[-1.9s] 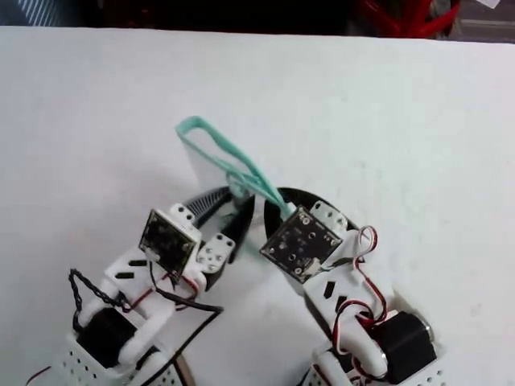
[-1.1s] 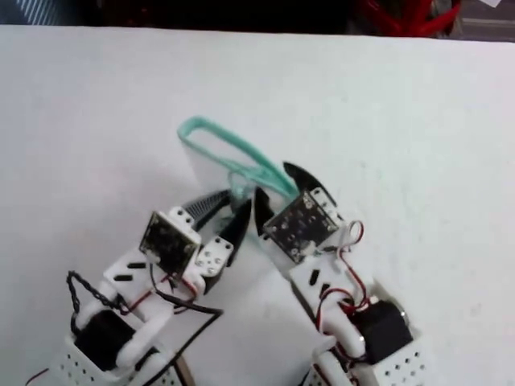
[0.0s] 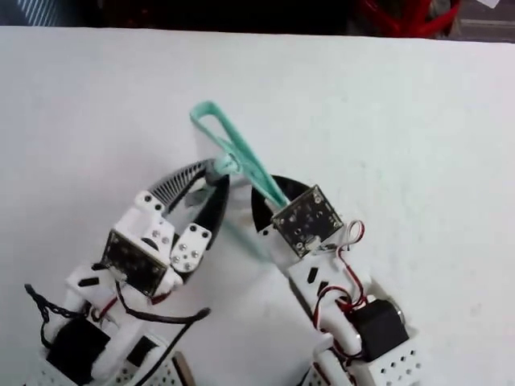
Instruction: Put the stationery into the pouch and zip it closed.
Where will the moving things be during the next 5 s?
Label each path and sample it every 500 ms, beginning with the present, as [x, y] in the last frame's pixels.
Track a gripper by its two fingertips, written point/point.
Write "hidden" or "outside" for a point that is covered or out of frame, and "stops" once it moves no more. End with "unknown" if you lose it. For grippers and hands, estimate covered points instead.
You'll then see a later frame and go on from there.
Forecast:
clear zip pouch with teal trim: [242, 171] [243, 169] [241, 169] [237, 169] [231, 169] [215, 175] [195, 179] [203, 182] [228, 207] [254, 233] [254, 233]
left gripper: [214, 160]/[228, 173] [201, 117]/[215, 129] [177, 102]/[190, 113] [147, 87]/[158, 97] [127, 82]/[138, 92] [113, 81]/[124, 91] [101, 84]/[123, 92] [98, 103]/[136, 105] [109, 136]/[151, 132] [121, 168]/[167, 159] [146, 187]/[192, 183]
right gripper: [253, 183]/[265, 175] [253, 182]/[265, 175] [253, 182]/[265, 175] [252, 180]/[263, 173] [247, 179]/[259, 171] [228, 193]/[239, 183] [212, 214]/[222, 204] [238, 203]/[247, 197] [269, 167]/[278, 161] [300, 130]/[308, 126] [307, 198]/[312, 193]

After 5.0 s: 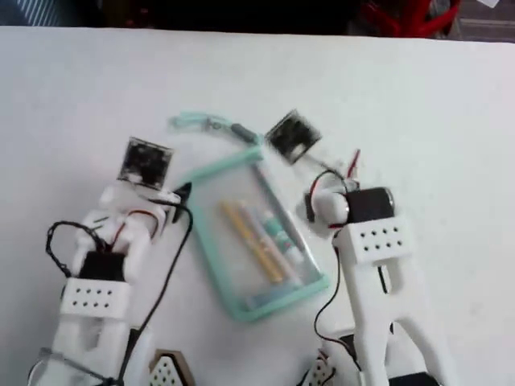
clear zip pouch with teal trim: [254, 233] [253, 233] [245, 230] [233, 221] [222, 210] [218, 208] [217, 208] [224, 211] [242, 217] [246, 218] [246, 218]
left gripper: [146, 187]/[192, 183] [133, 183]/[179, 178] [117, 176]/[165, 167] [117, 176]/[165, 167] [123, 182]/[166, 175] [100, 164]/[123, 160] [116, 156]/[126, 155] [147, 162]/[155, 161] [172, 179]/[180, 181] [153, 163]/[161, 164] [95, 137]/[104, 137]
right gripper: [307, 198]/[312, 193] [302, 250]/[306, 244] [299, 259]/[303, 253] [305, 238]/[309, 232] [300, 214]/[305, 209] [316, 198]/[322, 193] [326, 193]/[332, 190] [328, 192]/[334, 188] [330, 191]/[336, 188] [331, 191]/[336, 188] [335, 178]/[341, 174]

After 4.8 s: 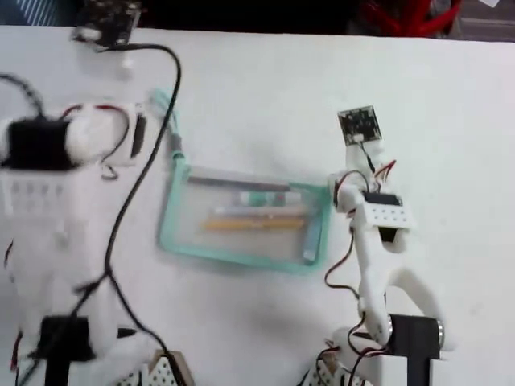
left gripper: [126, 142]/[135, 142] [49, 130]/[57, 128] [2, 122]/[10, 120] outside [36, 276]/[43, 275] [71, 221]/[78, 220] [98, 174]/[103, 174] [107, 171]/[112, 171] [115, 188]/[121, 188] [127, 227]/[133, 228] [133, 252]/[140, 253]
right gripper: [331, 191]/[336, 187] [341, 158]/[348, 155] [361, 158]/[369, 154] [381, 187]/[389, 183] [426, 357]/[435, 357] [396, 310]/[404, 308] [359, 245]/[367, 244] [336, 203]/[343, 201] [348, 193]/[355, 192] [354, 227]/[361, 225] [347, 252]/[355, 249]

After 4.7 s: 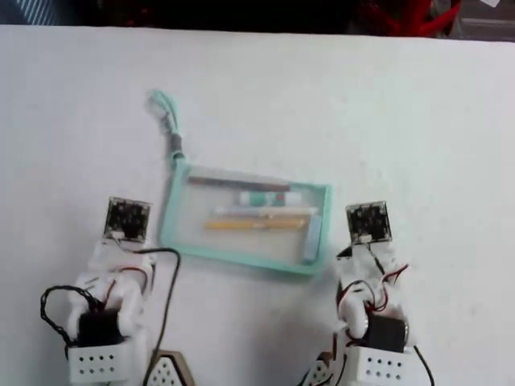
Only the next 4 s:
left gripper: [133, 247]/[139, 248] [133, 256]/[140, 256] [133, 265]/[140, 265] [134, 272]/[141, 272] stops
right gripper: [348, 249]/[356, 245] [347, 255]/[354, 252] [345, 261]/[352, 258] [344, 266]/[351, 264] stops

